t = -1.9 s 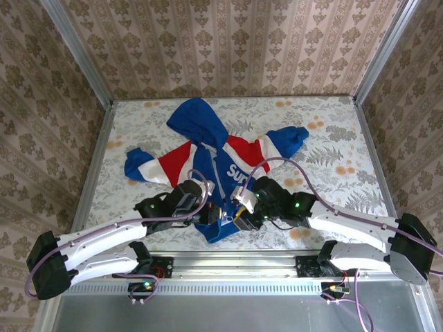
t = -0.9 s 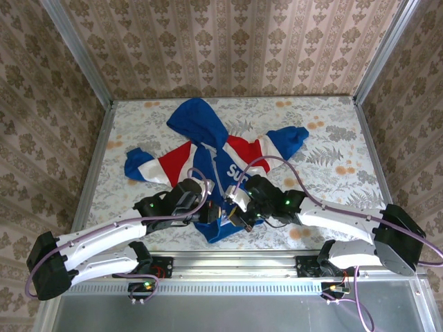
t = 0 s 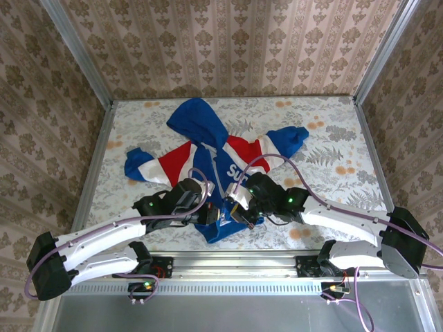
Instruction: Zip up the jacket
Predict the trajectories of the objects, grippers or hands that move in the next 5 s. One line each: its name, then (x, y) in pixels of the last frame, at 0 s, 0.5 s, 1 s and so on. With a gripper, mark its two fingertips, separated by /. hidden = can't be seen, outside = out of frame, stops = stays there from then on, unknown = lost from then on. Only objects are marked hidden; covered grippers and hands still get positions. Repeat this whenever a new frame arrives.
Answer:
robot's left gripper: (218, 214)/(218, 214) (216, 210)/(217, 210) (222, 199)/(222, 199) (225, 198)/(225, 198) (226, 199)/(226, 199) (224, 203)/(224, 203) (219, 212)/(219, 212) (226, 217)/(226, 217) (218, 218)/(218, 218) (214, 214)/(215, 214) (206, 212)/(206, 212)
robot's right gripper: (232, 214)/(232, 214) (232, 217)/(233, 215) (226, 213)/(228, 210) (227, 207)/(231, 203) (234, 206)/(234, 206) (235, 211)/(235, 211) (233, 219)/(233, 219) (232, 225)/(232, 225) (237, 222)/(243, 212) (246, 219)/(254, 211) (223, 208)/(224, 208)

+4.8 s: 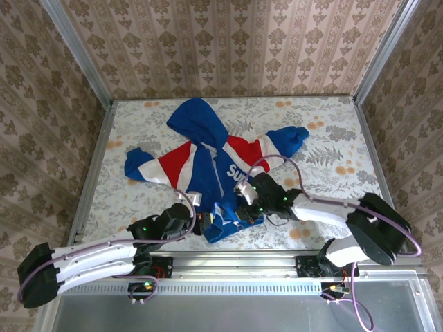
robot's left gripper: (211, 215)/(211, 215) (205, 211)/(205, 211) (200, 213)/(200, 213) (201, 212)/(201, 212) (210, 199)/(210, 199) (215, 193)/(215, 193) (215, 194)/(215, 194) (214, 191)/(214, 191) stops
robot's right gripper: (237, 213)/(237, 213) (217, 212)/(220, 209) (222, 218)/(225, 213) (222, 212)/(222, 212) (229, 197)/(229, 197) (228, 195)/(228, 195) stops

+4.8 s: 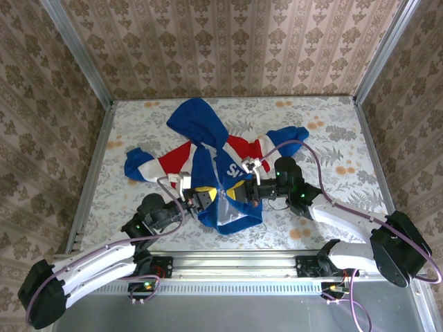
robot's left gripper: (215, 190)/(215, 190) (216, 190)/(216, 190) (215, 190)/(215, 190) (216, 189)/(216, 189) (215, 194)/(215, 194) (219, 197)/(219, 197) (216, 198)/(216, 198) (217, 200)/(217, 200) (218, 205)/(218, 205) (221, 209)/(221, 209) (223, 209)/(224, 209)
robot's right gripper: (227, 192)/(227, 192) (227, 192)/(227, 192) (227, 191)/(227, 191) (226, 188)/(226, 188) (226, 190)/(226, 190) (226, 192)/(226, 192) (225, 192)/(225, 192) (225, 195)/(225, 195) (226, 199)/(226, 199) (230, 199)/(234, 197) (237, 216)/(240, 213)

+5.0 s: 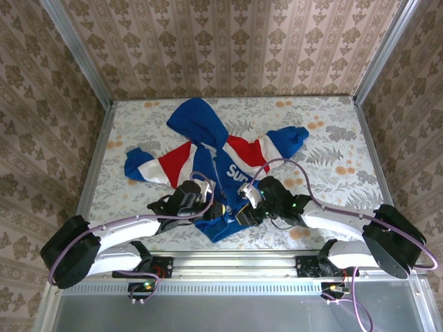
robot's left gripper: (224, 209)/(224, 209) (225, 209)/(225, 209) (225, 208)/(225, 208) (225, 208)/(225, 208) (225, 209)/(225, 209) (221, 216)/(221, 216) (217, 220)/(217, 220) (210, 220)/(216, 221) (209, 220)/(215, 220) (212, 216)/(216, 216) (217, 213)/(217, 213)
robot's right gripper: (237, 216)/(240, 213) (231, 217)/(236, 212) (230, 212)/(232, 210) (234, 210)/(234, 210) (234, 209)/(234, 209) (231, 217)/(231, 217) (226, 218)/(226, 218) (224, 216)/(224, 216) (221, 216)/(221, 216) stops

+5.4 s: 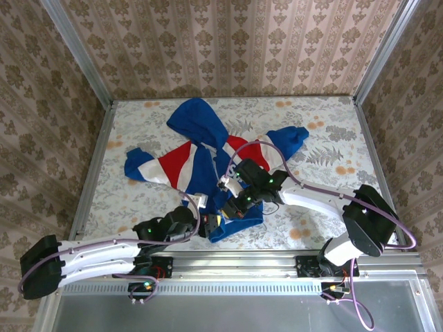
blue, red and white hooded jacket: (217, 169) (217, 169) (217, 169) (217, 168) (218, 169) (219, 171) (219, 168) (228, 148) stops
robot's left gripper: (219, 218)/(219, 218) (221, 219)/(221, 219) (217, 220)/(217, 220) (215, 223)/(215, 223) (215, 226)/(215, 226) (215, 227)/(215, 227) (214, 228)/(214, 228) (207, 231)/(207, 231) (181, 216)/(188, 216) (145, 183)/(167, 185) (117, 174)/(149, 174)
robot's right gripper: (224, 213)/(224, 213) (225, 210)/(225, 210) (220, 204)/(220, 204) (223, 187)/(223, 187) (228, 163)/(228, 163) (233, 138)/(233, 138) (227, 118)/(227, 118) (230, 99)/(231, 99) (226, 109)/(237, 106) (255, 138)/(273, 131) (290, 167)/(317, 163)

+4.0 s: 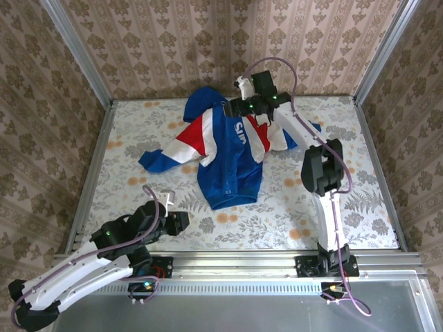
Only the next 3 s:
robot's left gripper: (181, 216)/(188, 216) (144, 183)/(167, 184) (117, 174)/(149, 174) (117, 182)/(145, 178) (127, 172)/(152, 169) (132, 159)/(155, 158) (133, 158)/(157, 157)
robot's right gripper: (226, 109)/(237, 106) (256, 138)/(273, 132) (291, 167)/(317, 163) (298, 165)/(324, 164) (293, 161)/(317, 160) (297, 152)/(321, 152) (296, 153)/(320, 153)

